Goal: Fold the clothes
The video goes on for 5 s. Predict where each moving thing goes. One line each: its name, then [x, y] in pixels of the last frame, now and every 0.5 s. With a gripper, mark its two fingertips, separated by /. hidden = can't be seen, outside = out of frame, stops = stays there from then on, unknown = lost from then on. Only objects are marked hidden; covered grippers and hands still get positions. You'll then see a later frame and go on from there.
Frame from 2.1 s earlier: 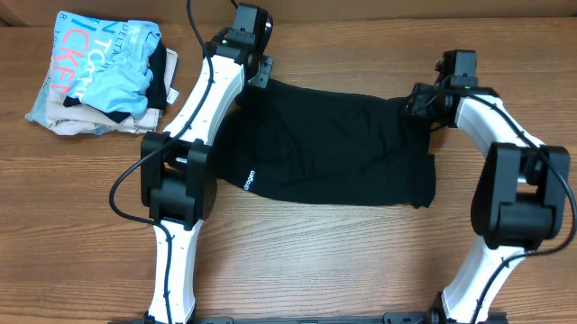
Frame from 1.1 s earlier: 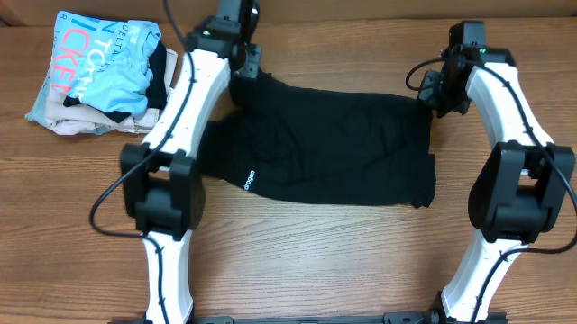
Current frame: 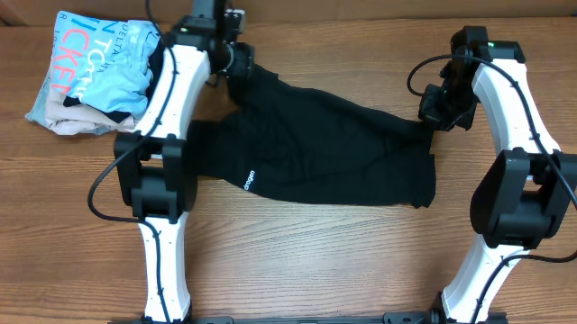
black shirt: [315, 148] [315, 148] [315, 148] [313, 147] [308, 148] [305, 151] [303, 155] [300, 159] [300, 159] [301, 160] [322, 163]
robot's left gripper: [225, 64]/[250, 66] [222, 44]/[254, 46] [224, 73]/[251, 75] [237, 71]/[237, 71] [226, 61]/[226, 61] [229, 79]/[229, 79] [220, 109]/[220, 109] [199, 146]/[224, 150] [179, 103]/[217, 106] [153, 59]/[205, 58] [153, 59]/[205, 58]
robot's right gripper: [428, 126]/[428, 126] [428, 126]/[428, 126] [428, 125]/[428, 125] [428, 123]/[428, 124] [431, 125]/[431, 125] [427, 141]/[428, 141] [426, 138]/[426, 138] [407, 142]/[442, 154] [397, 154]/[435, 167] [409, 163]/[416, 165] [453, 169]/[453, 170]

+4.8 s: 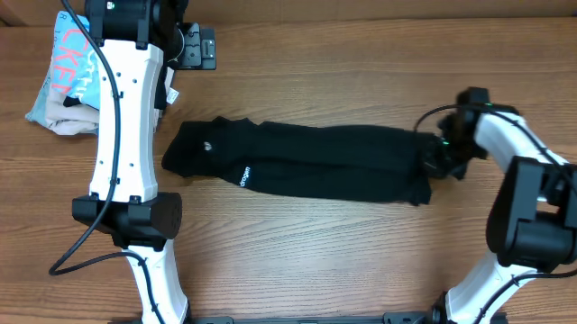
black shirt: [304, 162] [331, 163] [307, 162] [297, 162] [297, 162] [296, 162] [295, 161] [294, 160] [272, 145] [297, 152] [305, 155]
robot's left gripper: [153, 59]/[205, 58] [153, 59]/[205, 58] [153, 55]/[206, 54] [154, 55]/[206, 54] [195, 94]/[237, 99] [210, 119]/[244, 132] [215, 133]/[242, 146] [225, 145]/[226, 145] [218, 103]/[219, 103] [298, 107]/[298, 107] [340, 137]/[366, 152]
robot's right gripper: [421, 170]/[422, 170] [462, 152]/[462, 152] [370, 139]/[370, 139] [290, 164]/[329, 162] [335, 129]/[377, 134] [339, 130]/[380, 133] [340, 130]/[382, 133] [351, 126]/[363, 127] [348, 151]/[352, 152] [371, 128]/[376, 129] [437, 92]/[452, 98]

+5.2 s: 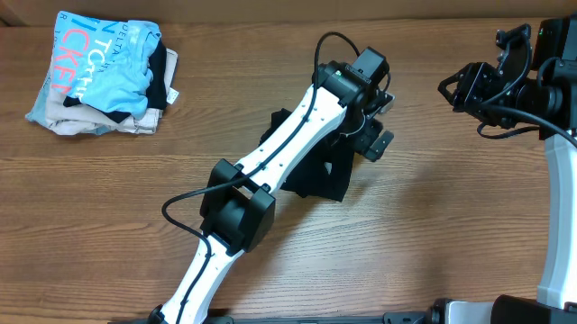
black shirt: [306, 155] [306, 155] [306, 155] [310, 155] [315, 155] [319, 155] [320, 155] [320, 156] [313, 149] [294, 131] [279, 117]
robot's left gripper: [346, 132]/[381, 152] [306, 44]/[351, 57] [272, 39]/[318, 48] [271, 39]/[317, 48] [268, 41]/[314, 50] [262, 44]/[307, 58] [264, 88]/[303, 101] [298, 140]/[324, 156] [290, 145]/[319, 170] [248, 112]/[278, 138] [284, 103]/[313, 133]
robot's right gripper: [437, 91]/[454, 99] [415, 101]/[439, 110] [354, 141]/[374, 143] [334, 157]/[357, 153] [353, 135]/[353, 135] [376, 157]/[383, 157] [374, 124]/[406, 129] [398, 109]/[431, 116] stops

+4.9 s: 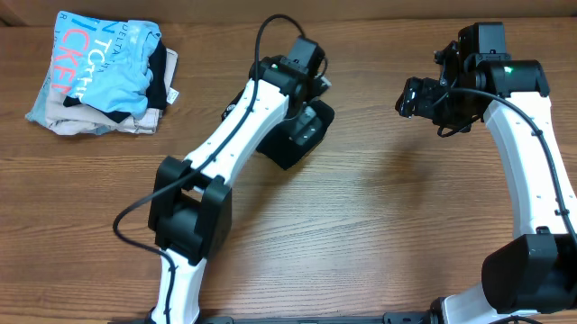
black shirt: [279, 117] [279, 117] [279, 117] [279, 117] [279, 117] [276, 113] [272, 108] [259, 93] [210, 34] [87, 12] [24, 14]
robot's left gripper: [274, 101]/[303, 131] [288, 117]/[315, 145] [287, 126]/[313, 153] [288, 127]/[312, 150] [294, 134]/[306, 146] [294, 138]/[305, 148] [294, 144]/[295, 145] [271, 82]/[271, 82] [210, 20]/[211, 21] outside outside

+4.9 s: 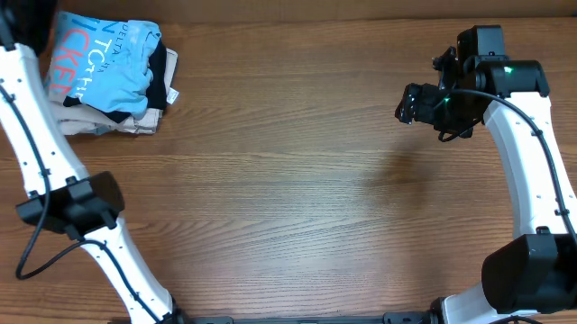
black shirt: [16, 11] [57, 28] [84, 42] [90, 44] stops
robot's left gripper: outside [61, 23]/[62, 24] [98, 32]/[138, 42] [105, 28]/[152, 35] outside outside stops
robot's right gripper: [396, 116]/[435, 125] [395, 116]/[434, 124] [394, 115]/[433, 123] [393, 113]/[434, 120] [429, 77]/[486, 80] [459, 80]/[528, 79] [470, 28]/[545, 24] [450, 52]/[519, 39] [422, 113]/[485, 92] [415, 153]/[476, 130] [419, 171]/[482, 148]

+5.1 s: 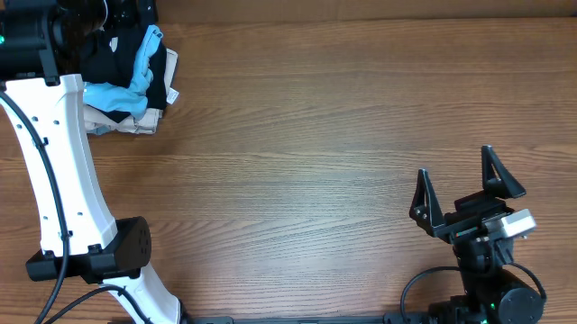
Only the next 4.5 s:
robot's left gripper: outside outside outside outside outside outside outside [112, 60]/[168, 58] [119, 157]/[176, 156] [151, 177]/[203, 184]
robot's right gripper: [416, 172]/[477, 149] [413, 176]/[472, 156] [417, 189]/[476, 172] [408, 181]/[458, 174] [403, 187]/[451, 181] stops

